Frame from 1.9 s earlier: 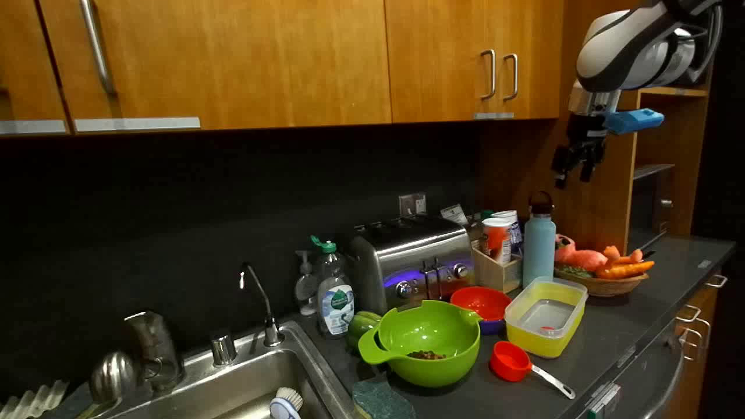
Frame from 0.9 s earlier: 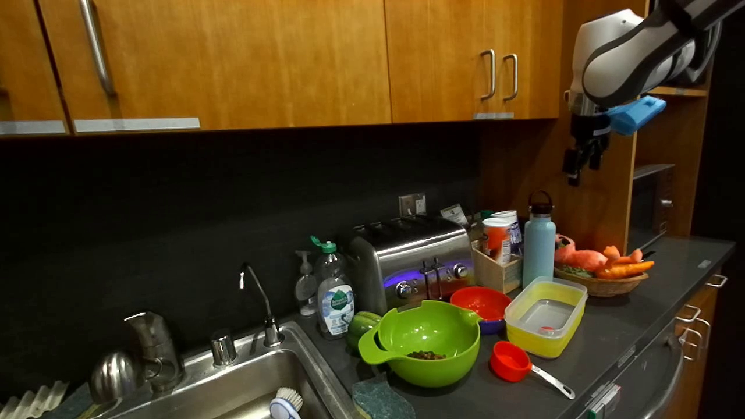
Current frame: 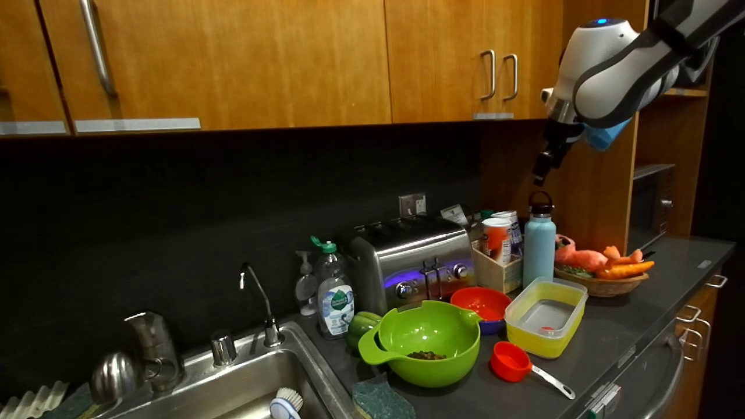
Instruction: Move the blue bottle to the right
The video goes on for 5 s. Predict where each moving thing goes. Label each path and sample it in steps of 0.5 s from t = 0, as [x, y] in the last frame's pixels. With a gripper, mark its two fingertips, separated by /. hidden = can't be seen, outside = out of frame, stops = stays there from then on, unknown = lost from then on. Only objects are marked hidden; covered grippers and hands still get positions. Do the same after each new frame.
black robot gripper: [538, 185]/[553, 169] [543, 198]/[557, 181] [548, 211]/[558, 196] [548, 198]/[557, 184] [547, 185]/[556, 173] [554, 188]/[560, 176] [561, 198]/[565, 186] [558, 202]/[563, 191] [549, 208]/[554, 195] [543, 210]/[547, 198] [538, 208]/[543, 199]

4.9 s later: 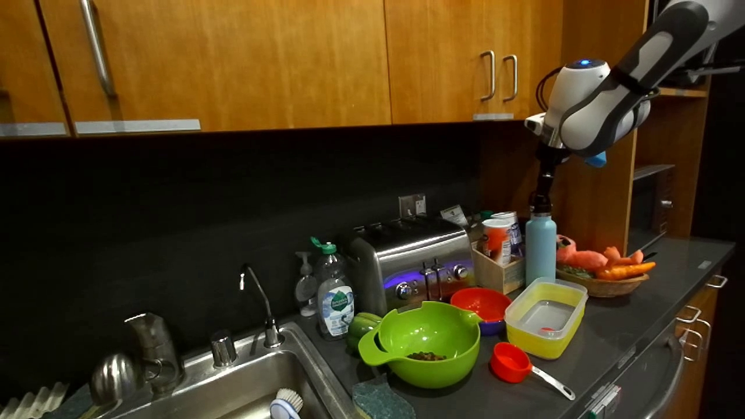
light blue water bottle: [541, 248] [541, 245] [543, 244] [543, 244] [541, 242] [535, 237] [527, 229] [527, 218] [530, 206] [543, 195] [574, 180]
black robot gripper: [539, 210]/[544, 199] [535, 204]/[540, 198] [537, 203]/[541, 198] [537, 202]/[542, 197] [532, 200]/[537, 195] [525, 195]/[530, 190] [518, 187]/[523, 183] [520, 176]/[524, 171] [529, 163]/[534, 158] [544, 150]/[552, 147] [574, 133]/[583, 130]

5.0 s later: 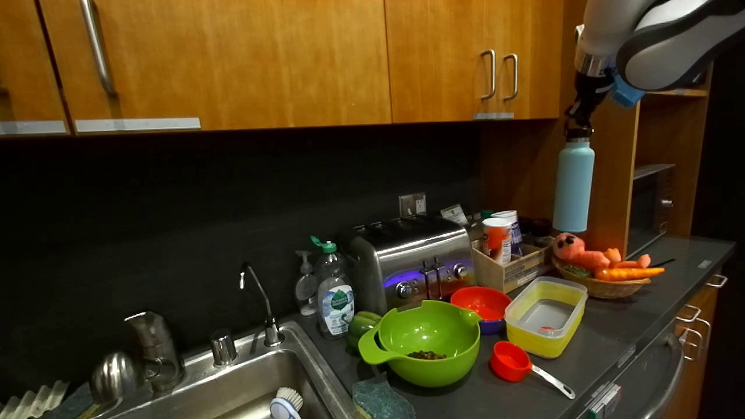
light blue water bottle: [574, 180] [603, 174] [630, 167] [645, 158] [647, 150] [648, 147] [653, 145] [680, 134] [680, 129] [673, 132] [672, 133]
black robot gripper: [574, 133]/[583, 130] [602, 123]/[613, 122] [631, 114]/[643, 113] [650, 104]/[663, 104] [655, 96]/[669, 97] [658, 93]/[672, 94] [663, 90]/[678, 91] [686, 74]/[701, 75] [684, 69]/[700, 70] [678, 71]/[693, 73] [678, 73]/[693, 74]

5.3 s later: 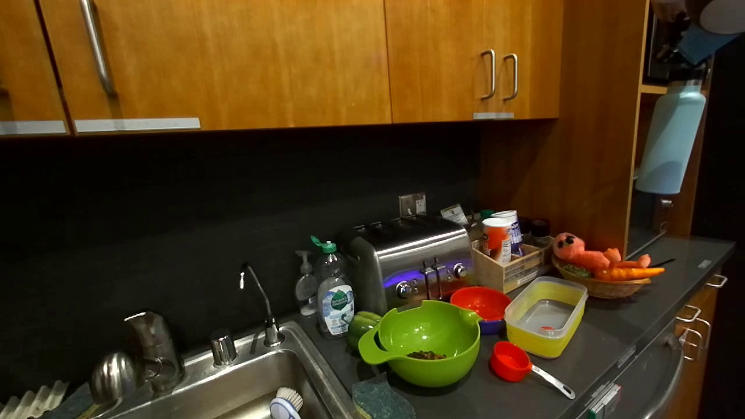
light blue water bottle: [672, 134] [682, 137] [726, 129] [735, 143] [713, 154] [691, 165] [688, 176] [687, 186] [687, 194] [692, 200] [696, 208]
black robot gripper: [679, 73]/[694, 74] [689, 77]/[704, 78] [729, 69]/[742, 71] [738, 85]/[742, 86] [711, 102]/[726, 101] [687, 117]/[703, 116] [686, 129]/[701, 129] [688, 140]/[703, 140] [689, 149]/[705, 149] [693, 156]/[709, 156] [696, 163]/[711, 163]

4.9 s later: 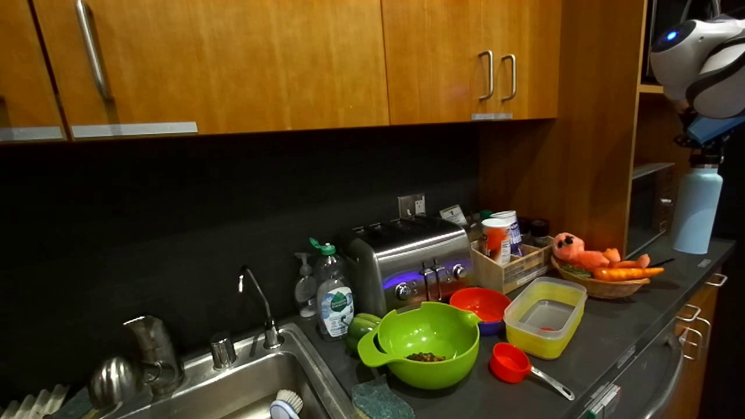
light blue water bottle: [697, 205] [693, 218] [678, 218] [664, 217] [662, 222] [664, 225] [668, 228] [669, 233] [668, 236] stops
black robot gripper: [697, 159]/[712, 159] [692, 172]/[707, 172] [676, 175]/[691, 175] [662, 176]/[677, 176] [660, 180]/[676, 180] [661, 183]/[677, 183] [665, 186]/[681, 186] [667, 191]/[683, 191] [665, 194]/[682, 194] [663, 195]/[679, 195] [658, 196]/[679, 195]

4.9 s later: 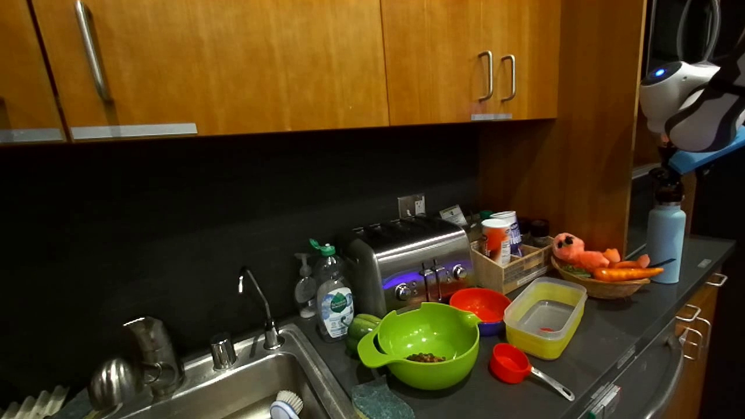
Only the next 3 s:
black robot gripper: [661, 196]/[678, 196] [649, 195]/[682, 194] [645, 192]/[694, 191] [643, 175]/[697, 168] [644, 158]/[701, 147] [648, 144]/[705, 130] [653, 129]/[710, 114]

